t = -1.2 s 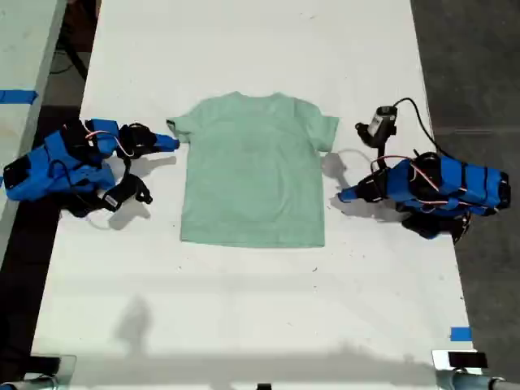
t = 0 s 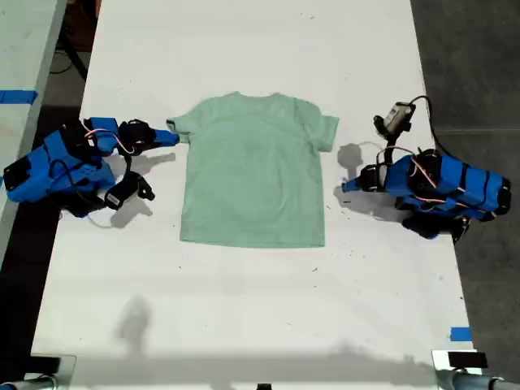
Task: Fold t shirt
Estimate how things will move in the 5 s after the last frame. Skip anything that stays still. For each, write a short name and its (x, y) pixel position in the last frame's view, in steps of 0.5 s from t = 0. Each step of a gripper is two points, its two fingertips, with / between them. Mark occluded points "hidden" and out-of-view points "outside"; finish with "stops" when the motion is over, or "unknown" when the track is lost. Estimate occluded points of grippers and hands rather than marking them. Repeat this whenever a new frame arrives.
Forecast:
robot's left gripper: (177, 147)/(177, 147) (176, 141)/(176, 141) (177, 143)/(178, 142) (177, 143)/(177, 143) (177, 143)/(177, 143) (177, 143)/(177, 143) (176, 143)/(176, 143) (177, 125)/(177, 125) (173, 120)/(173, 120) stops
robot's right gripper: (350, 188)/(348, 188) (349, 182)/(348, 182) (355, 123)/(342, 121) (339, 121)/(333, 120) (317, 104)/(315, 104) (285, 137)/(280, 138) (337, 137)/(336, 137) (348, 183)/(347, 183) (351, 177)/(350, 177) stops

